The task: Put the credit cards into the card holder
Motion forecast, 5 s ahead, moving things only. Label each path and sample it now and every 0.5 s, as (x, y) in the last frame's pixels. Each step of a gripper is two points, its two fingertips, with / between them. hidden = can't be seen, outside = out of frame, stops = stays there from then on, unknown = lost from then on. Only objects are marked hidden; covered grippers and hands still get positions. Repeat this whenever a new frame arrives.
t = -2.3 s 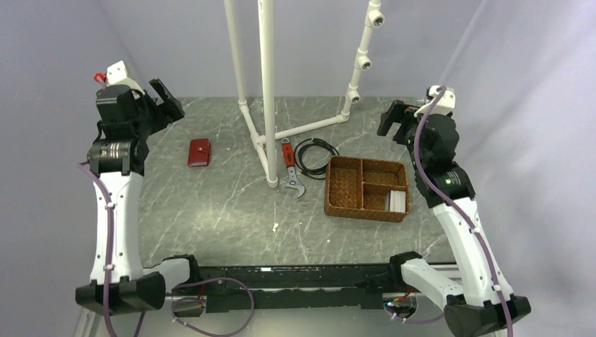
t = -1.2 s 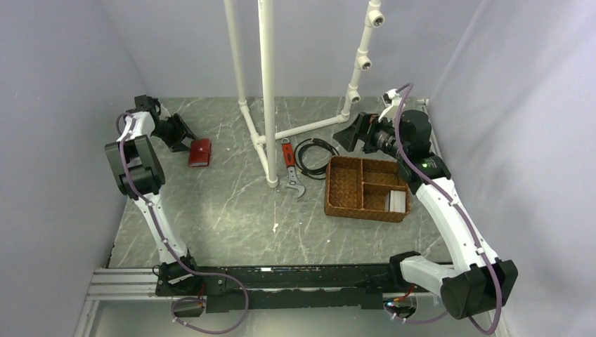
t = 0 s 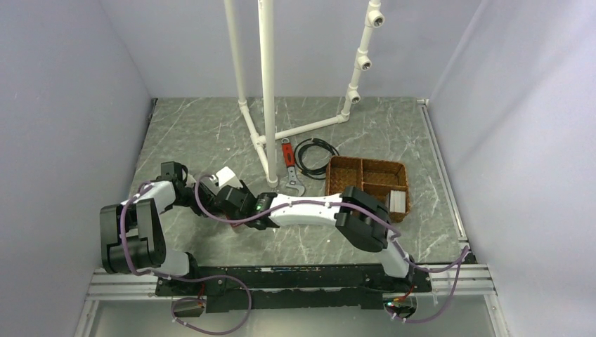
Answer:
red card holder: (235, 213) (235, 213) (238, 212) (246, 213) (250, 213) (250, 214) (249, 213) (251, 213) (260, 215) (260, 215) (264, 219)
robot's left gripper: (225, 210)/(227, 206) (224, 211)/(227, 207) (225, 211)/(228, 208) (229, 217)/(243, 204) (234, 210)/(258, 202) (231, 212)/(255, 206) (229, 213)/(254, 205) (233, 213)/(255, 204) (235, 214)/(257, 206) (257, 207)/(262, 205) (274, 220)/(282, 216)
robot's right gripper: (234, 209)/(245, 201) (232, 207)/(241, 199) (244, 203)/(244, 203) (268, 204)/(268, 204) (263, 202)/(263, 202) (269, 201)/(269, 201) (270, 199)/(270, 199) (264, 196)/(264, 196) (293, 204)/(293, 204) (292, 208)/(298, 206) (281, 196)/(294, 193)

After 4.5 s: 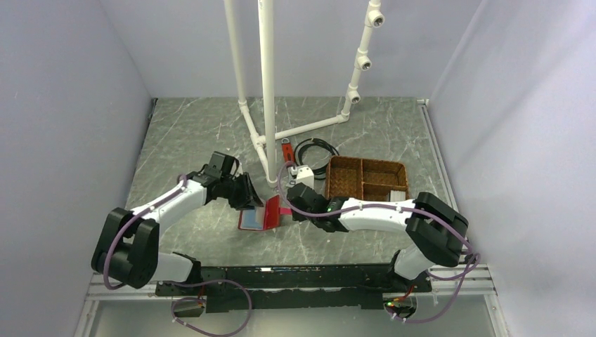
robot's left gripper: (258, 207)/(263, 204) (274, 220)/(282, 216) (267, 222)/(273, 219) (243, 206)/(257, 198) (246, 212)/(260, 204) (248, 216)/(261, 208) (267, 215)/(276, 209) (265, 217)/(276, 211) (257, 216)/(266, 212) stops
robot's right gripper: (292, 208)/(298, 206) (281, 196)/(294, 193) (271, 205)/(273, 205) (278, 210)/(280, 210) (279, 210)/(280, 210) (279, 210)/(280, 210) (284, 212)/(284, 212) (282, 206)/(286, 205) (278, 211)/(285, 211) stops

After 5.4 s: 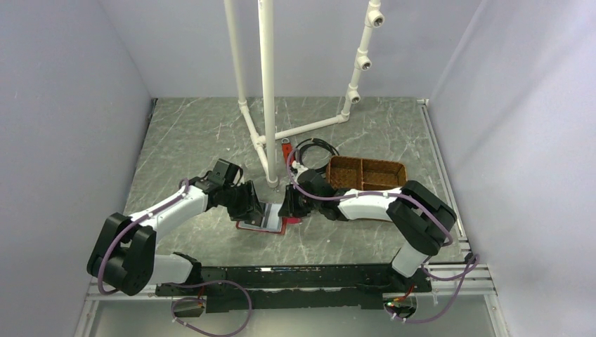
robot's left gripper: (252, 218)/(264, 214) (250, 217)/(263, 211) (251, 215)/(261, 211) (254, 216)/(262, 213) (251, 217)/(256, 215) (240, 221)/(246, 218) (232, 213)/(255, 204) (240, 218)/(249, 214) (236, 219)/(252, 212) (236, 176)/(259, 174) (258, 182)/(278, 190)
robot's right gripper: (279, 214)/(281, 213) (266, 207)/(270, 207) (261, 208)/(263, 207) (260, 207)/(262, 207) (262, 206)/(272, 204) (270, 209)/(277, 207) (266, 210)/(275, 207) (277, 213)/(280, 212) (276, 208)/(285, 204) (363, 159)/(388, 167) (386, 190)/(409, 196)

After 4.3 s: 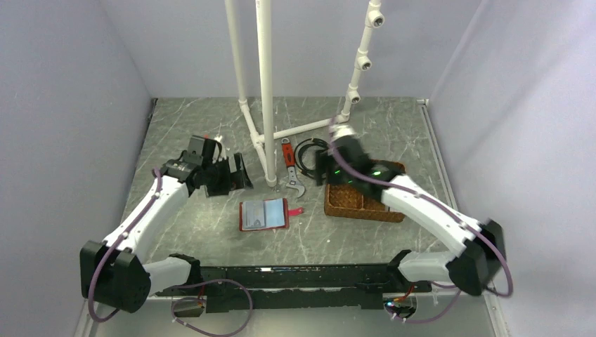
robot's left gripper: (229, 192)/(252, 186) (256, 180)/(276, 186) (258, 186)/(279, 196) (259, 186)/(279, 197) stops
robot's right gripper: (314, 175)/(334, 172) (386, 183)/(410, 191) (388, 198)/(405, 199) (385, 201)/(402, 201) (388, 202)/(401, 201) (392, 201)/(397, 201) (394, 199)/(398, 199) (396, 199)/(398, 199) (396, 198)/(397, 198) (400, 195)/(401, 195) (401, 196)/(402, 196)

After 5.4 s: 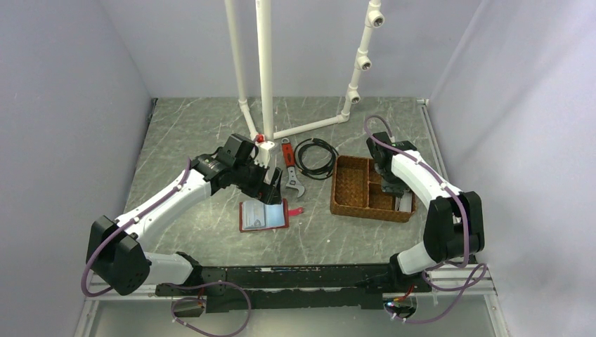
grey credit card with black stripe: (399, 199) (396, 195) (394, 191) (333, 181) (277, 203) (268, 210) (273, 214) (275, 216) (271, 215) (264, 211) (263, 211)
robot's left gripper: (261, 191)/(281, 201) (261, 191)/(281, 201) (261, 191)/(281, 200) (234, 205)/(256, 199) (236, 216)/(257, 207) (236, 217)/(250, 211) stops
robot's right gripper: (402, 196)/(402, 196) (401, 196)/(401, 196) (395, 188)/(395, 188) (323, 170)/(323, 170) (276, 200)/(276, 200) (275, 204)/(275, 204) (276, 210)/(276, 210) (279, 211)/(279, 212) (277, 211)/(277, 211) (272, 204)/(272, 204) (270, 205)/(270, 205)

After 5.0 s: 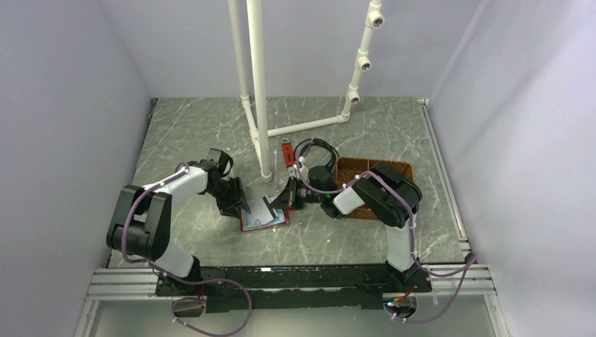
grey credit card with black stripe: (263, 211) (262, 211) (261, 211) (259, 213) (253, 215) (252, 217) stops
robot's left gripper: (239, 216)/(249, 212) (239, 217)/(249, 212) (234, 220)/(251, 212) (233, 219)/(237, 217) (236, 219)/(239, 217) (236, 219)/(238, 217) (231, 222)/(236, 219) (231, 222)/(238, 216) (234, 224)/(237, 220) (212, 195)/(232, 182) (254, 185)/(276, 187)
robot's right gripper: (270, 205)/(270, 205) (272, 206)/(272, 206) (269, 207)/(269, 207) (266, 209)/(267, 209) (258, 212)/(260, 212) (253, 214)/(260, 215) (245, 211)/(254, 213) (249, 221)/(263, 220) (242, 223)/(257, 221) (290, 180)/(315, 173) (390, 182)/(416, 190)

